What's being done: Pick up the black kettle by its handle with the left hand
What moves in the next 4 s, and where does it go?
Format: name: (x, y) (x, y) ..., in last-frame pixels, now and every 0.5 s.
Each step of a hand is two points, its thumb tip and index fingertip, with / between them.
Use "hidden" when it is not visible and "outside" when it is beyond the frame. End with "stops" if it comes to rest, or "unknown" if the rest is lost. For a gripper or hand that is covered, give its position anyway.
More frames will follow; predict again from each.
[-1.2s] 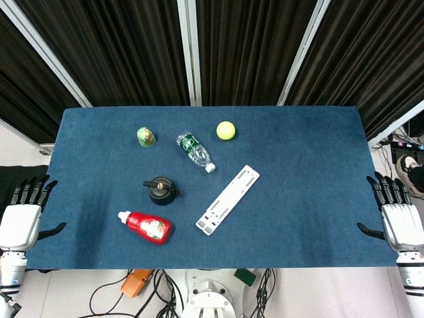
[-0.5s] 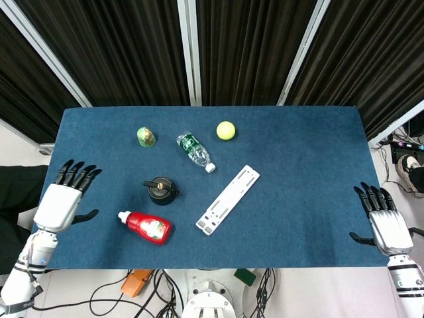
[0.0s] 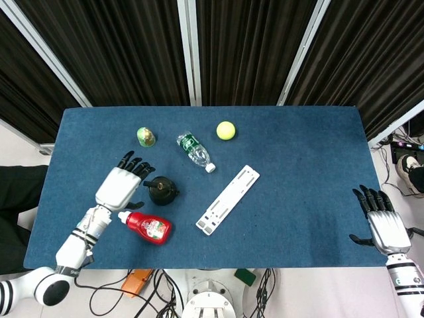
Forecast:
black kettle: (162, 190) (162, 190) (162, 190) (162, 190) (162, 190) (152, 192) (138, 181) (131, 181) (125, 180)
left robot hand: (144, 203)/(155, 169) (164, 206)/(170, 174) (165, 207)/(166, 178) (168, 209)/(167, 182) (178, 207)/(168, 184) (176, 185)/(158, 182) (159, 171)/(143, 174) (146, 171)/(136, 173) (142, 170)/(134, 173)

